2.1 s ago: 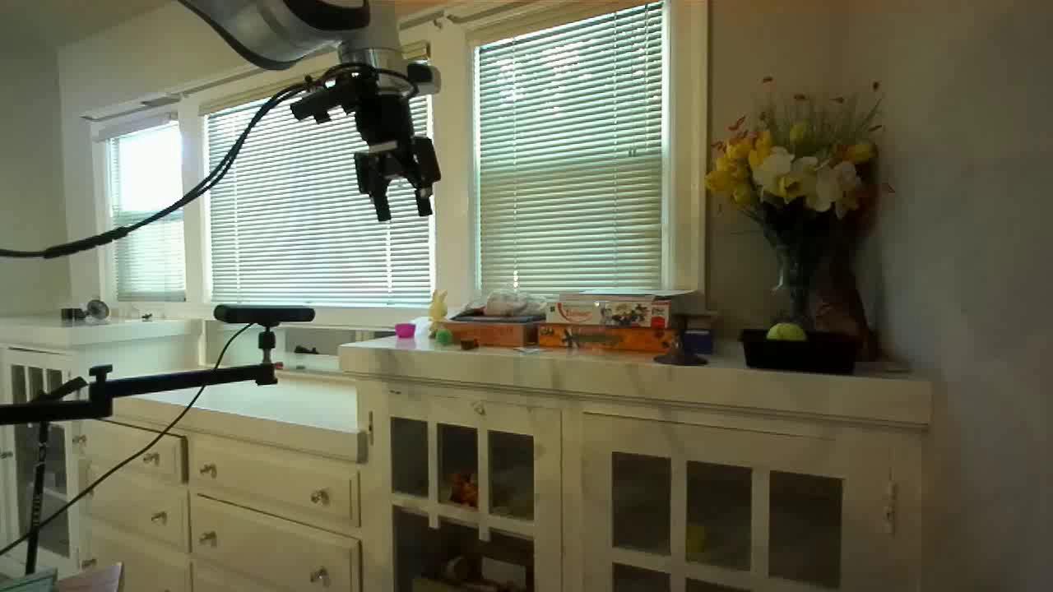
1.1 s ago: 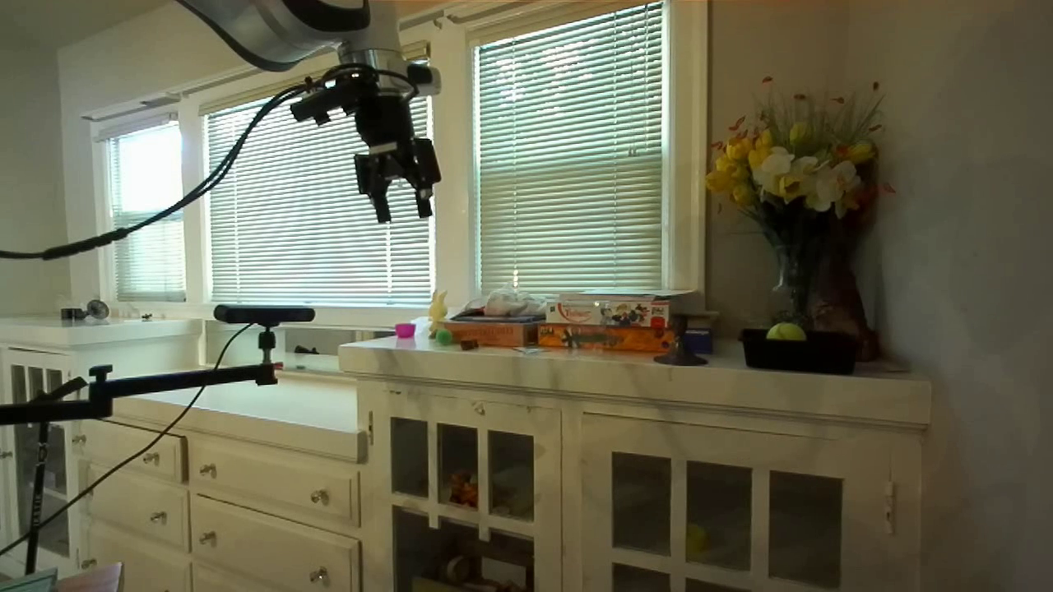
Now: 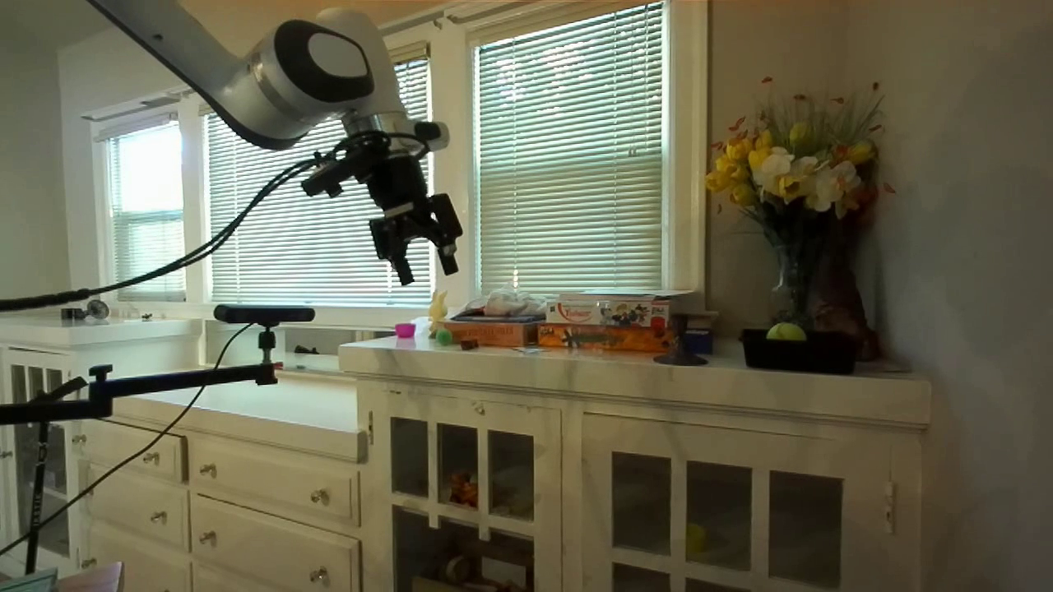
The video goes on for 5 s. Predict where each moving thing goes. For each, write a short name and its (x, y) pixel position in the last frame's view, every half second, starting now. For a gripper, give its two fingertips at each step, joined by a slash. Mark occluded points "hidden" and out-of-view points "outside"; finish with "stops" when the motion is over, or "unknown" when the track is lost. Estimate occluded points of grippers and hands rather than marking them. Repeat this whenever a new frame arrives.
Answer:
gripper: (452, 272)/(412, 282) (467, 321)/(426, 325) (481, 372)/(441, 369) (486, 427)/(446, 414) (484, 429)/(443, 416) (509, 452)/(465, 441) (538, 484)/(491, 472) (533, 501)/(489, 491) (552, 513)/(509, 503) (555, 512)/(512, 503) (567, 524)/(526, 511)

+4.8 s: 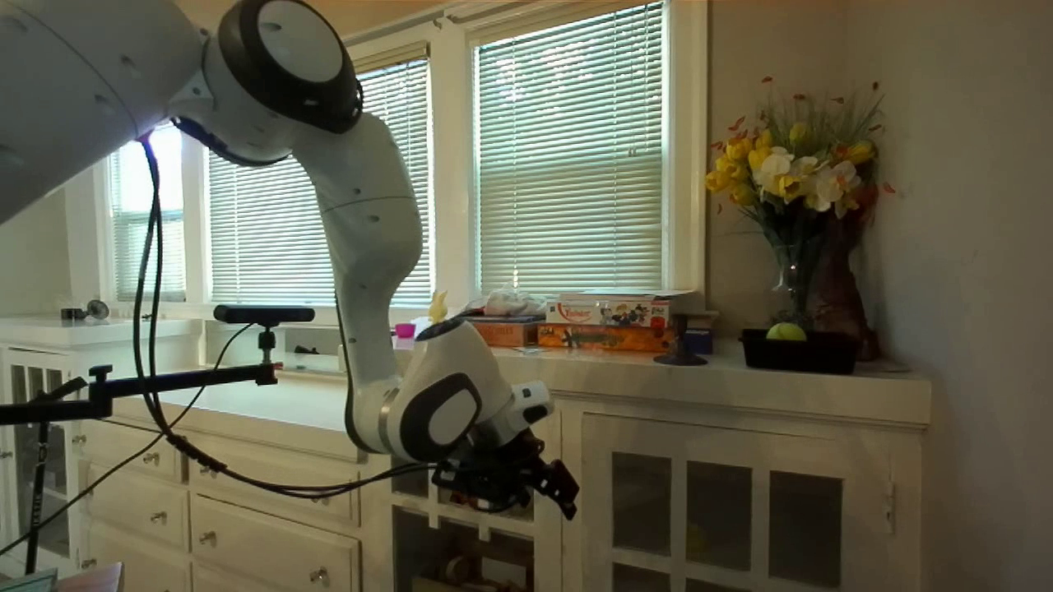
gripper: (568, 512)/(526, 502) (566, 534)/(525, 522) (589, 519)/(547, 517) (593, 503)/(553, 504) (592, 506)/(553, 507) (596, 510)/(557, 511) (596, 506)/(558, 508) (604, 488)/(566, 492) (617, 481)/(581, 486) (627, 488)/(592, 491) (621, 522)/(588, 518)

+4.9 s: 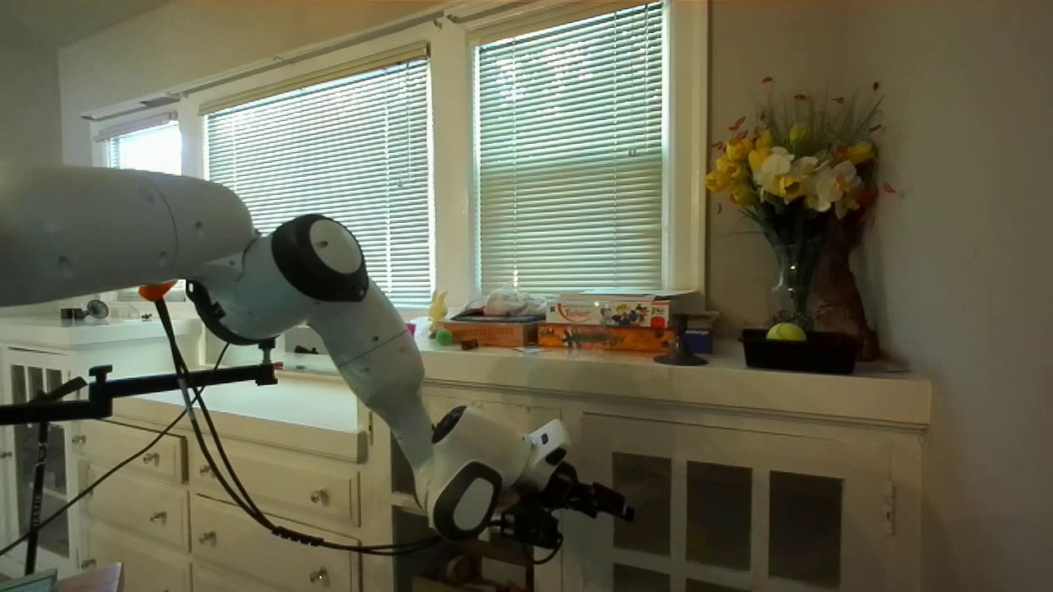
gripper: (628, 512)/(594, 509) (592, 526)/(559, 523) (598, 511)/(565, 512) (611, 502)/(578, 506) (603, 501)/(570, 505) (604, 505)/(571, 509) (607, 497)/(574, 502) (610, 485)/(578, 495) (609, 488)/(578, 497) (600, 520)/(574, 523) outside/(541, 588)

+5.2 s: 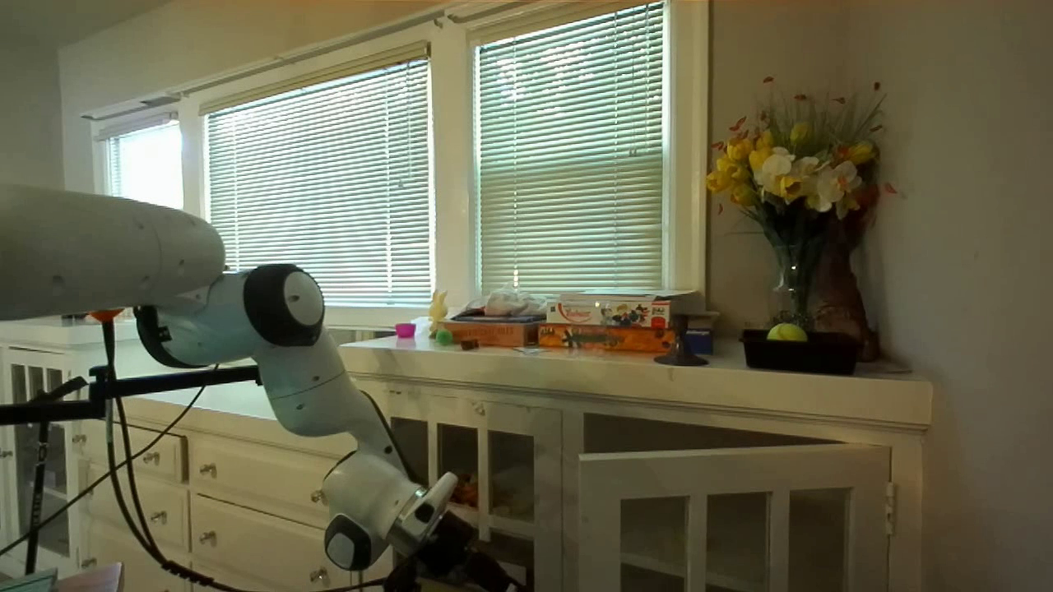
gripper: outside/(524, 590) (560, 547)/(547, 548) (584, 526)/(568, 529) (578, 540)/(565, 538) (562, 583)/(554, 572) (562, 586)/(554, 574) (567, 583)/(563, 572) (562, 587)/(569, 573) (584, 574)/(590, 565) (579, 549)/(580, 546) (548, 520)/(543, 523)

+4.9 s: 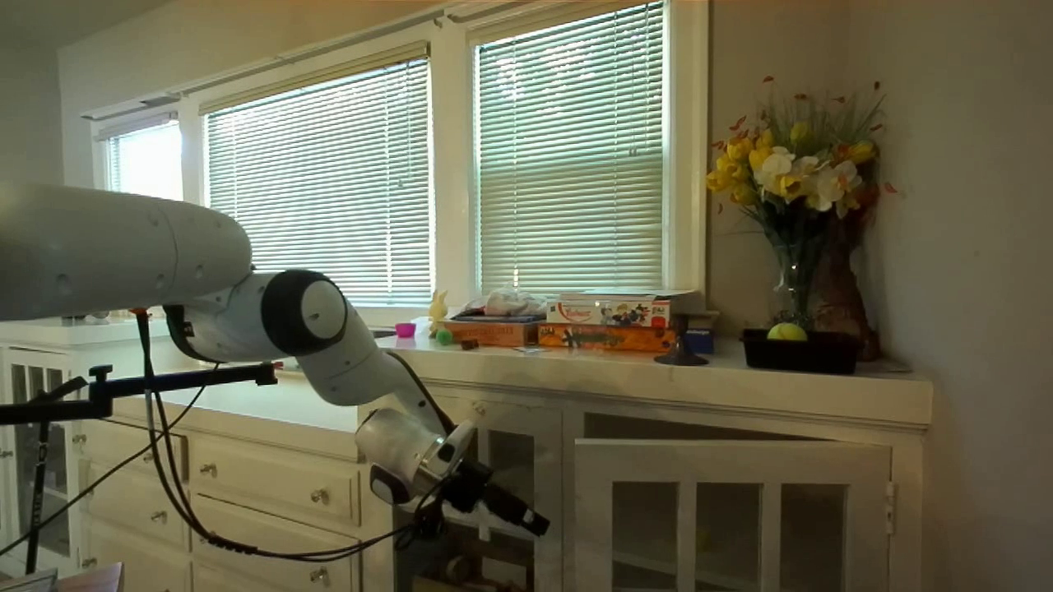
white glass-paned cabinet door: (730, 516) (730, 516) (730, 516) (737, 521) (747, 526) (750, 528) (750, 528) (750, 528) (750, 528) (752, 530) (759, 532)
gripper: (546, 525)/(542, 527) (586, 478)/(577, 495) (598, 459)/(589, 480) (611, 467)/(609, 485) (578, 529)/(592, 536) (587, 578)/(610, 581) (536, 580)/(556, 580) (533, 517)/(541, 525) (587, 524)/(589, 531) (603, 543)/(606, 547) (615, 556)/(621, 560)

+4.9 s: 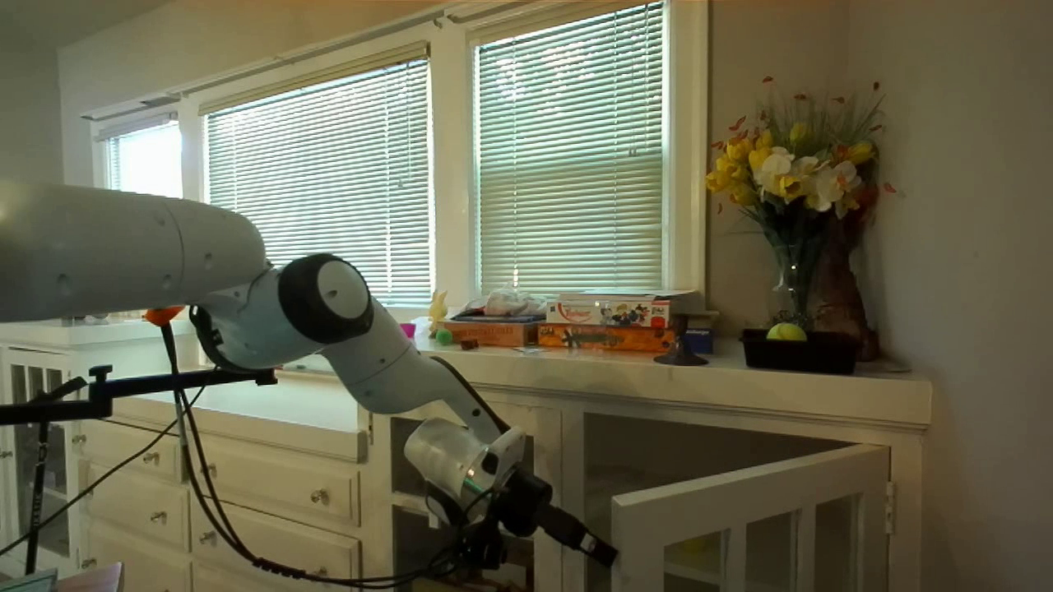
gripper: (613, 554)/(618, 557) (617, 590)/(632, 590) outside outside (564, 565)/(572, 563) (626, 534)/(623, 541) (639, 540)/(637, 541) (623, 554)/(623, 554) (601, 555)/(601, 555) (621, 560)/(621, 560) outside

